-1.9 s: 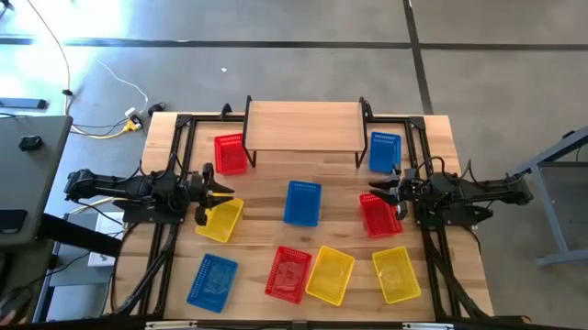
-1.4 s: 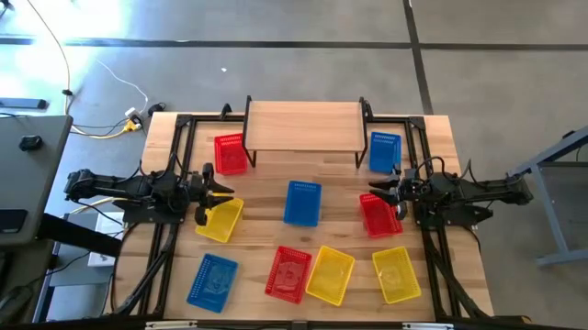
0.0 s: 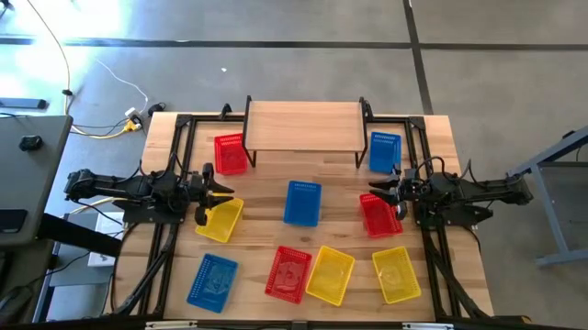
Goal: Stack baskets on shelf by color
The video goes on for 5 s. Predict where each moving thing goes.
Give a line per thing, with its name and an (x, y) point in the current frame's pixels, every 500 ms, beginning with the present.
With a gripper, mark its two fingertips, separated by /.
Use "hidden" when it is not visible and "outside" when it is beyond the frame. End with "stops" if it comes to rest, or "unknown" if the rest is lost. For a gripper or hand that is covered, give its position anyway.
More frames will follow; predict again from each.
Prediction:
robot's left gripper: (235, 193)/(234, 198) (235, 194)/(234, 198) (234, 195)/(234, 198) (234, 183)/(234, 187) (230, 177)/(226, 181) (235, 171)/(233, 178) (266, 203)/(265, 214) (271, 246)/(269, 258) (267, 275)/(262, 289) (273, 287)/(269, 300) (280, 294)/(275, 306)
robot's right gripper: (370, 190)/(369, 185) (370, 190)/(369, 185) (370, 190)/(369, 185) (370, 190)/(369, 185) (370, 190)/(369, 185) (370, 189)/(369, 185) (370, 186)/(369, 182) (371, 178)/(371, 175) (373, 170)/(373, 168) stops

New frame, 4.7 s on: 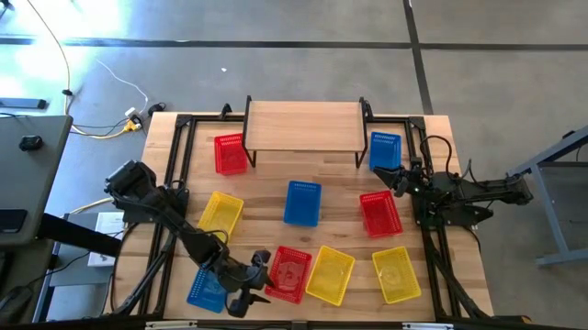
red plastic basket: (288, 274) (288, 274) (288, 272) (290, 261) (291, 250) (290, 192) (280, 135) (275, 119) stops
robot's left gripper: (275, 290)/(270, 302) (282, 291)/(277, 304) (279, 291)/(277, 296) (277, 293)/(277, 293) (280, 270)/(280, 270) (284, 211)/(284, 211) (277, 158)/(277, 158) (268, 140)/(268, 140) stops
robot's right gripper: (373, 169)/(373, 168) (373, 170)/(373, 168) (373, 170)/(373, 169) (372, 170)/(372, 169) (371, 172)/(371, 170) (371, 172)/(371, 171) (372, 172)/(372, 170) (389, 152)/(390, 148) (393, 147)/(398, 143) (390, 159)/(395, 155) (389, 162)/(393, 158)

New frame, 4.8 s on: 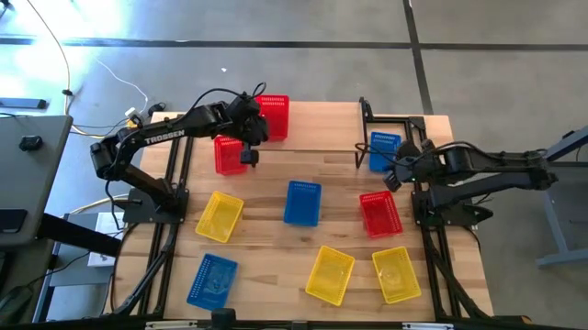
blue plastic basket: (385, 152) (385, 152) (385, 152) (385, 152) (385, 152) (385, 152) (386, 151) (392, 148) (398, 144) (405, 111) (380, 95)
robot's left gripper: (266, 140)/(266, 140) (266, 138)/(266, 142) (267, 133)/(268, 142) (269, 131)/(270, 141) (267, 125)/(268, 136) (267, 113)/(269, 125) (268, 112)/(270, 123) (268, 112)/(270, 123) (267, 111)/(270, 122) (262, 112)/(265, 123) (255, 126)/(258, 136)
robot's right gripper: (388, 162)/(393, 158) (391, 158)/(396, 155) (392, 160)/(398, 155) (387, 169)/(391, 161) (384, 174)/(387, 165) (380, 172)/(384, 164) (382, 175)/(384, 167) (385, 174)/(385, 173) (390, 164)/(390, 164) (389, 131)/(389, 131) (373, 112)/(373, 112)

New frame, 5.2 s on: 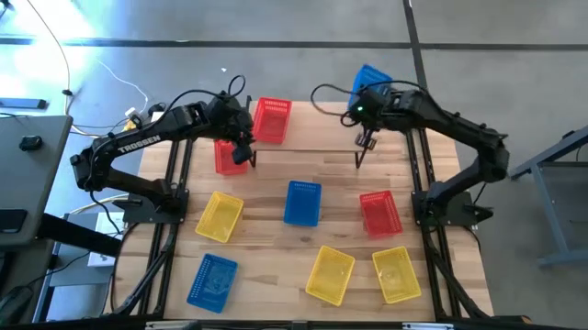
blue plastic basket: (370, 89) (345, 117) (346, 121) (344, 123) stops
robot's left gripper: (250, 132)/(254, 141) (245, 142)/(248, 152) (243, 144)/(246, 154) (244, 147)/(247, 157) (243, 151)/(245, 161) (231, 165)/(232, 175) (213, 182)/(219, 189) (209, 204)/(212, 214) (211, 221)/(210, 232) (213, 228)/(212, 239) (214, 231)/(213, 241)
robot's right gripper: (363, 119)/(363, 119) (346, 141)/(346, 141) (346, 145)/(346, 145) (346, 145)/(346, 144) (346, 146)/(347, 142) (341, 147)/(342, 143) (331, 155)/(332, 151) (328, 163)/(329, 159) (328, 161)/(328, 157) (331, 153)/(331, 148) (332, 153)/(332, 149)

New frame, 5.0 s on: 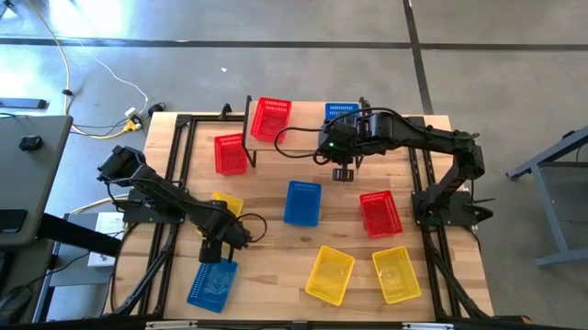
yellow plastic basket: (220, 216) (220, 215) (231, 213) (242, 210) (271, 182) (296, 147) (304, 122) (301, 112) (300, 112) (304, 115) (304, 119)
robot's left gripper: (214, 231)/(213, 241) (216, 237)/(215, 241) (222, 243)/(222, 244) (246, 232)/(246, 232) (271, 199)/(271, 199) (293, 166)/(293, 166) (304, 138)/(304, 138) (300, 133)/(300, 133) (294, 124)/(294, 124) (301, 135)/(301, 135) (301, 138)/(302, 138)
robot's right gripper: (332, 153)/(332, 149) (333, 153)/(333, 149) (335, 148)/(336, 144) (343, 136)/(345, 132) (350, 129)/(352, 125) (352, 125)/(354, 121) stops

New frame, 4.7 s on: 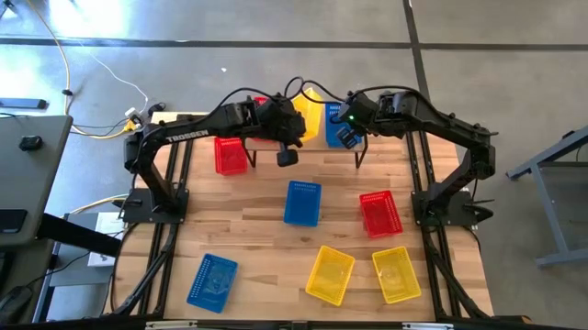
robot's left gripper: (302, 135)/(302, 135) (301, 140)/(301, 140) (300, 138)/(300, 140) (301, 138)/(302, 141) (294, 125)/(294, 128) (270, 119)/(270, 123) (257, 134)/(259, 137) stops
robot's right gripper: (354, 120)/(357, 118) (354, 121)/(357, 118) (354, 121)/(357, 118) (353, 123)/(356, 120) (337, 134)/(339, 131) (314, 144)/(316, 140) (301, 147)/(301, 143) (300, 147)/(301, 141) (300, 148)/(301, 142) (303, 145)/(303, 144) (306, 141)/(306, 140)

